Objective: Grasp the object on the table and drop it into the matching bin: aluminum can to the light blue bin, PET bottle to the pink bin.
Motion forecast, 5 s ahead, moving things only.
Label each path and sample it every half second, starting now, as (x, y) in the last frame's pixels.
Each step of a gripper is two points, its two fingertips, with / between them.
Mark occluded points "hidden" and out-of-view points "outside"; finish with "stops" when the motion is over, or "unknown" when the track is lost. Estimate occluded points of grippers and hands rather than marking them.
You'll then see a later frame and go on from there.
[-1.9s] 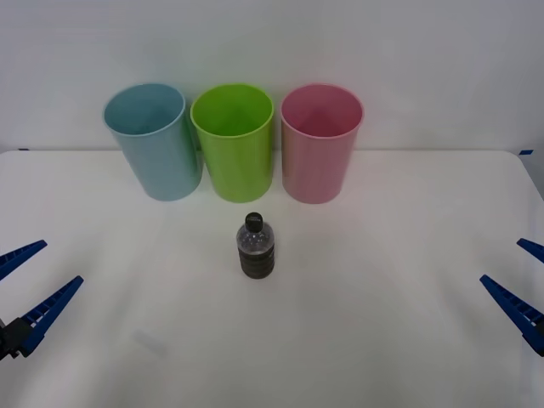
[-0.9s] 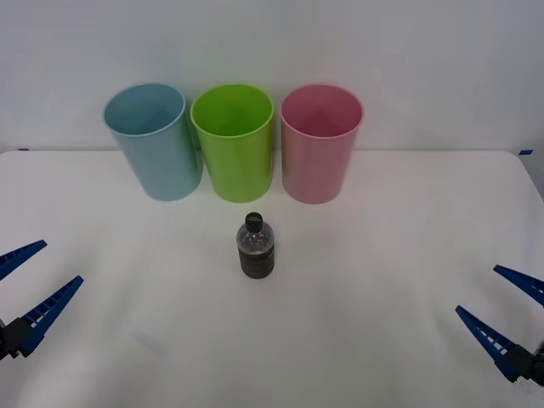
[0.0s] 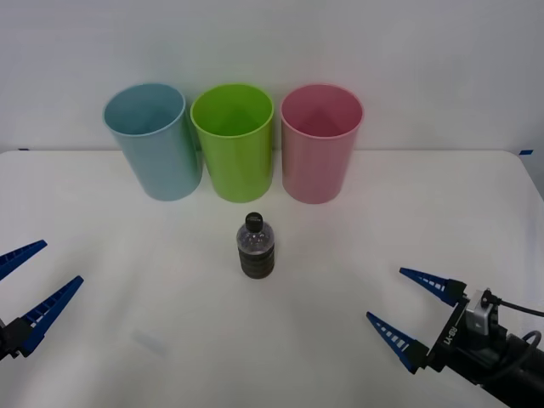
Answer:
PET bottle with black cap and label: (256, 247) (256, 247) (256, 247) (256, 247) (256, 247) (256, 247) (256, 247) (257, 244) (269, 242) (300, 226) (339, 197)
robot's right gripper: (372, 312)/(402, 272) (330, 301)/(362, 263) (296, 291)/(331, 255) (269, 277)/(306, 243) (249, 267)/(285, 234) (233, 257)/(269, 226) (228, 255)/(265, 224) (239, 244)/(255, 231) (249, 238)/(259, 230) (278, 230)/(288, 222) (316, 193)/(327, 185)

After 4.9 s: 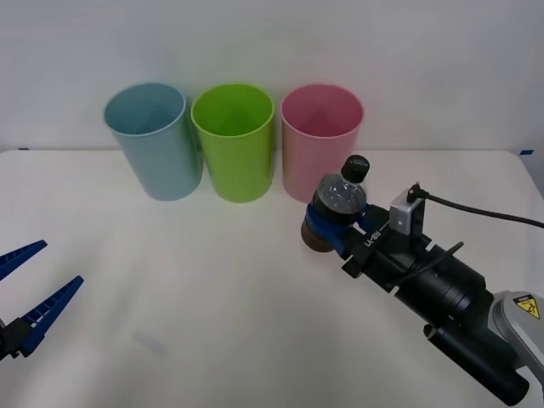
PET bottle with black cap and label: (335, 206) (368, 142) (381, 90) (361, 65) (341, 55) (334, 54) (318, 118) (311, 149) (309, 156) stops
robot's right gripper: (312, 199)/(323, 191) (344, 134)/(354, 128) (354, 81)/(366, 76) (339, 58)/(350, 54) (319, 48)/(331, 46) (317, 49)/(329, 46) (300, 54)/(347, 44) (319, 70)/(367, 55) (353, 126)/(399, 102) (389, 210)/(428, 171) (435, 293)/(467, 245)

